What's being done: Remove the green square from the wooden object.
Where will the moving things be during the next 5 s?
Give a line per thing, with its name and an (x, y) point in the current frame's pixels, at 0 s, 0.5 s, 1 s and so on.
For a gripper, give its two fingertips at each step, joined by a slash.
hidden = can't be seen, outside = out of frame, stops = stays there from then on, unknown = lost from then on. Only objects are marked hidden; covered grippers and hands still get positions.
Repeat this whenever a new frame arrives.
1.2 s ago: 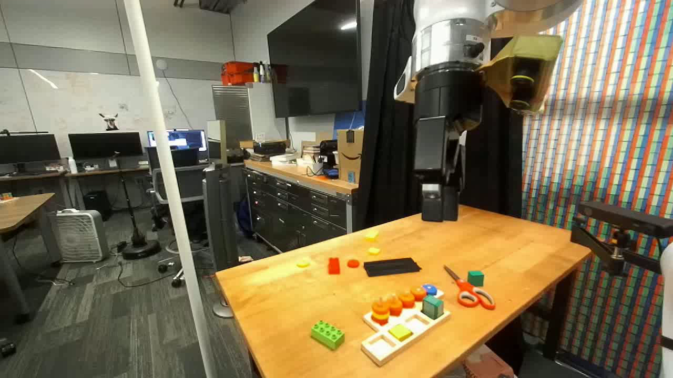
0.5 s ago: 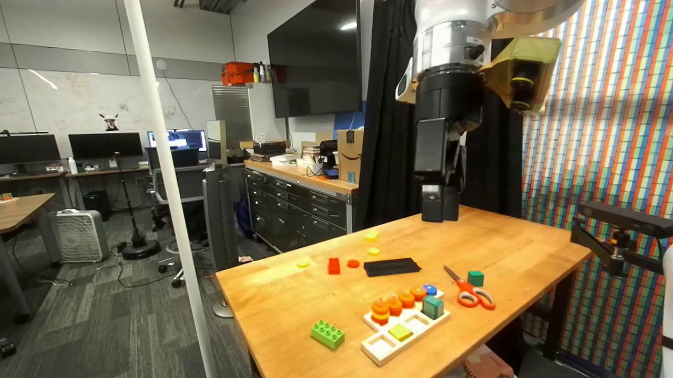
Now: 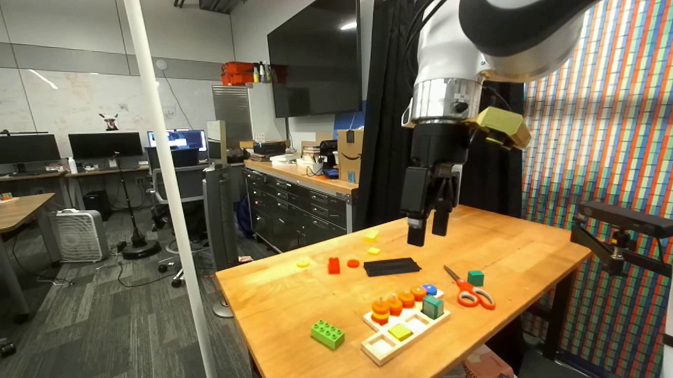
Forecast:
dark green square block: (432, 308) (432, 308) (432, 308) (432, 308) (432, 308) (433, 307) (432, 301) (429, 278) (432, 244) (437, 244) (441, 244)
gripper: (438, 233)/(416, 243) (452, 257)/(432, 275) (447, 270)/(430, 288) (446, 286)/(431, 304) (447, 295)/(432, 312) (442, 301)/(433, 311) (437, 301)/(432, 308) (431, 279)/(425, 284) (438, 232)/(429, 234) (447, 230)/(437, 229) (447, 248)/(437, 246)

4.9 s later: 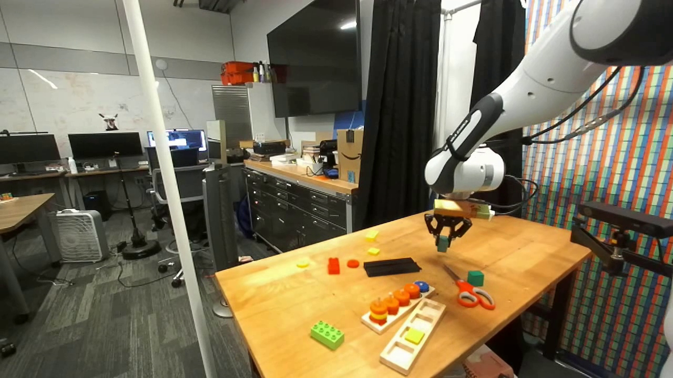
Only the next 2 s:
gripper: (448, 246)/(438, 245) (442, 250)/(432, 248) (443, 239)/(417, 234) (445, 229)/(415, 230) (465, 227)/(437, 237)

